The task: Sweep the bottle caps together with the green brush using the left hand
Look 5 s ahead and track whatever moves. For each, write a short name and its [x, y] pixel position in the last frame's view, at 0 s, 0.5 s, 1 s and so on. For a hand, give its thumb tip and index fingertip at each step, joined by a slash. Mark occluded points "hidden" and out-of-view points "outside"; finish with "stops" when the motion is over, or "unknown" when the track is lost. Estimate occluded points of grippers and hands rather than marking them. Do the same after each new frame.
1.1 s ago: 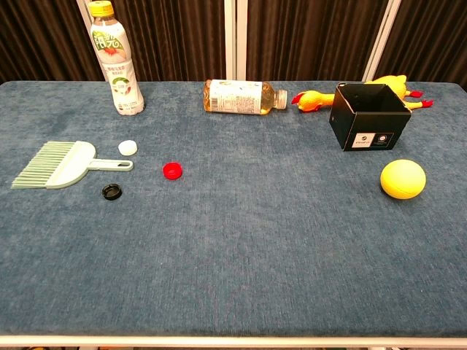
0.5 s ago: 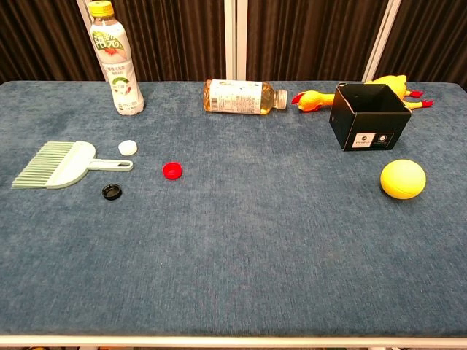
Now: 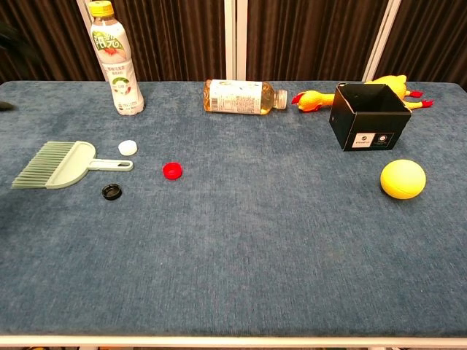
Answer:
green brush: [66, 166] [66, 166] [66, 166] [66, 166] [66, 166] [66, 166] [66, 166] [73, 162] [84, 128] [113, 129] [144, 145]
left hand: [15, 107]/[36, 63] [85, 146]/[103, 115] [102, 159]/[114, 137] [104, 169]/[115, 149] [103, 173]/[115, 153] [106, 174]/[117, 156] [109, 175]/[119, 158] [107, 163]/[120, 144] [114, 113]/[117, 98] [142, 113]/[147, 99] [174, 129]/[181, 116]

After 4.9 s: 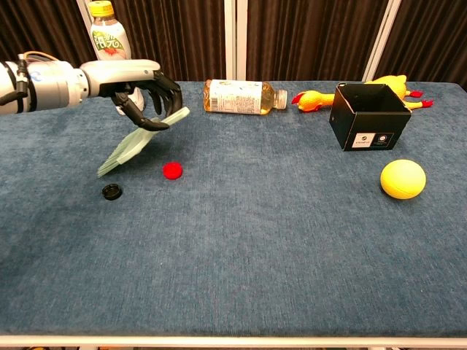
green brush: [138, 143] [170, 155] [163, 133] [106, 147] [131, 161] [153, 136] [131, 142] [156, 159] [179, 149] [98, 151] [71, 167]
white bottle cap: hidden [168, 165] [179, 171] [179, 171] [179, 171] [179, 171] [179, 171] [179, 171] hidden [193, 163] [193, 163]
red bottle cap: [172, 171] [176, 173] [185, 182] [185, 182] [185, 182] [185, 182] [185, 182] [186, 182] [190, 183] stops
black bottle cap: [112, 192] [112, 192] [112, 192] [112, 192] hidden [134, 185] [134, 185] hidden hidden [181, 174] [181, 174]
left hand: [168, 127]/[174, 114] [201, 139]/[209, 125] [193, 106]/[198, 90] [129, 115]/[131, 101] [158, 128]/[155, 114] [183, 105]/[178, 91] [161, 111]/[157, 96] [187, 128]/[181, 114] [212, 121]/[209, 106] [139, 143]/[143, 128] [106, 158]/[125, 128]

